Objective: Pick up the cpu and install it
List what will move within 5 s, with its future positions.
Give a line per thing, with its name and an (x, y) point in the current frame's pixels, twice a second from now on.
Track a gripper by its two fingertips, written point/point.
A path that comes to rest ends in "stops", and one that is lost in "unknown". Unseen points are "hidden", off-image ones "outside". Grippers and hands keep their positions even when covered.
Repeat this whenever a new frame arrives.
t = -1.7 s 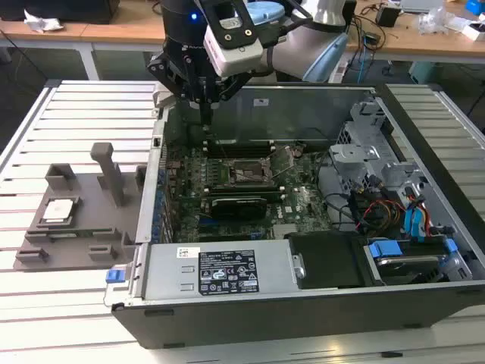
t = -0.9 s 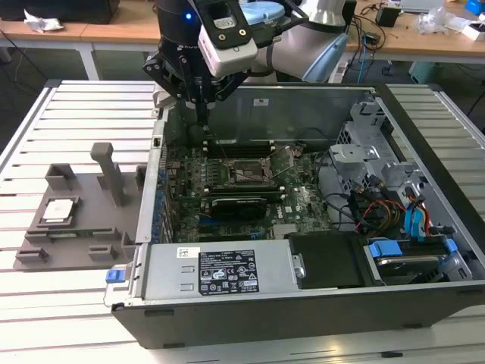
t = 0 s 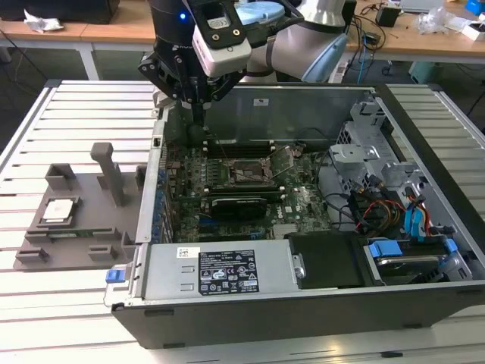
gripper: (201, 124)/(201, 124) (193, 124)/(193, 124) (183, 124)/(183, 124) (177, 124)/(176, 124) (168, 123)/(168, 123) (161, 123)/(161, 123) (155, 124)/(155, 124) (150, 124)/(149, 124) (144, 124)/(143, 124) (137, 124)/(136, 124) (131, 124)/(131, 124)

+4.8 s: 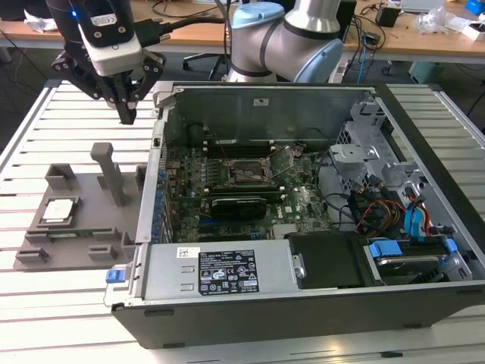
gripper: (133, 124)/(133, 124) (128, 124)/(127, 124) (123, 124)/(122, 124) (118, 124)/(117, 124) (113, 124)/(112, 124) (107, 125)/(106, 125) (100, 125)/(99, 125) (93, 125)/(93, 125) (87, 125)/(86, 125) (82, 125)/(82, 125) (77, 125)/(76, 125)

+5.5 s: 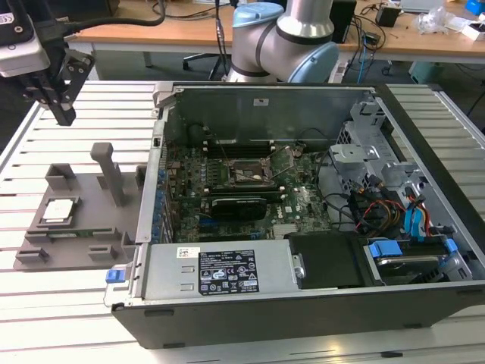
gripper: (71, 125)/(71, 125) (68, 125)/(67, 125) (65, 126)/(64, 126) (61, 126)/(61, 126) (57, 126)/(57, 126) (50, 126)/(49, 126) (43, 126)/(43, 126) (36, 126)/(35, 126) (29, 127)/(29, 127) (20, 127)/(19, 127) (13, 127)/(12, 127)

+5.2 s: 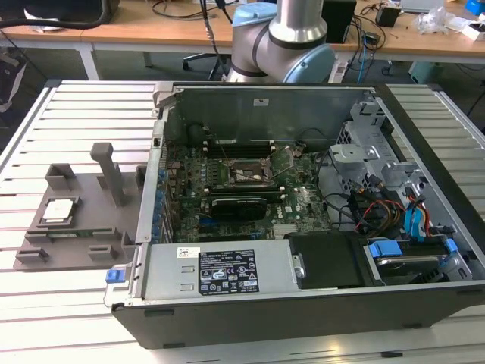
gripper: (10, 127)/(10, 127) (4, 127)/(4, 127) outside outside outside outside outside outside outside outside (4, 126)/outside

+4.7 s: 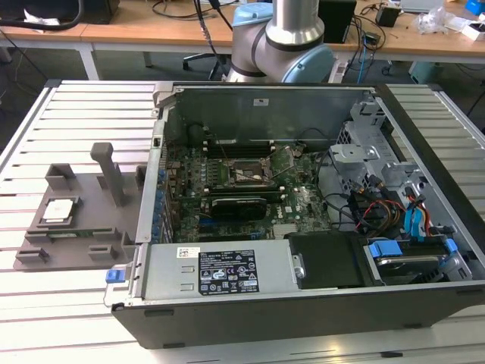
gripper: outside (4, 126)/outside (3, 129)/outside (4, 129)/outside (4, 130)/outside (7, 133)/outside (8, 136)/outside (9, 137)/outside stops

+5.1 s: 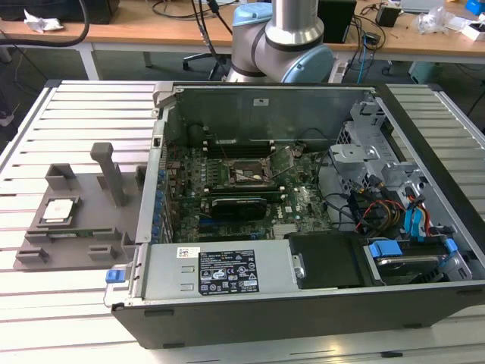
gripper: (12, 141)/outside (12, 142)/outside (13, 142)/outside (13, 143)/outside (14, 144)/outside (15, 146)/outside (18, 151)/outside (19, 153)/outside (20, 154)/outside stops

